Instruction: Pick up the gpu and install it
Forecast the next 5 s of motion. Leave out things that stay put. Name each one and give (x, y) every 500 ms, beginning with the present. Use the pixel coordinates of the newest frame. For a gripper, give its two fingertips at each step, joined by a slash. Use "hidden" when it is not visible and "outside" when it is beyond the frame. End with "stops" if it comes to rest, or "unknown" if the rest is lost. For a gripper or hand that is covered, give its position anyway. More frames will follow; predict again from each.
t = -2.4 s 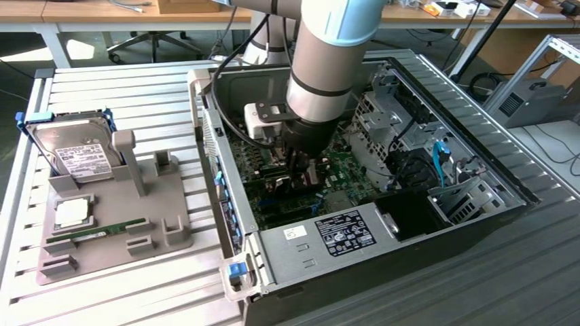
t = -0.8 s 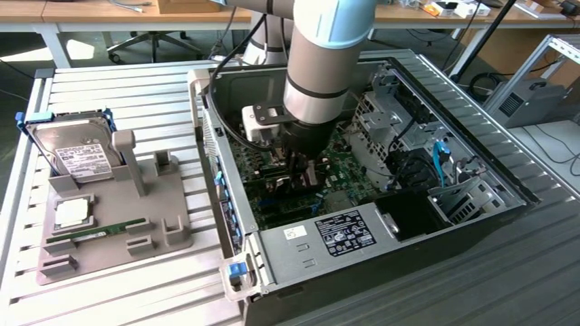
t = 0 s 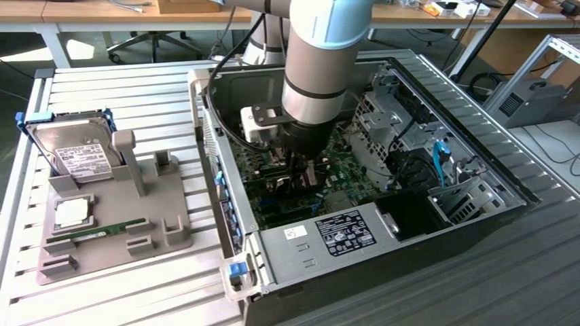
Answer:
graphics card: (283, 184) (283, 183) (284, 182) (285, 180) (286, 178) (287, 176) (288, 175) stops
gripper: (294, 178)/(297, 186) (296, 176)/(298, 184) (296, 175)/(299, 183) (297, 174)/(300, 182) (298, 172)/(300, 180) (299, 169)/(301, 178) (299, 168)/(302, 176) (299, 168)/(302, 176) (300, 167)/(303, 176) stops

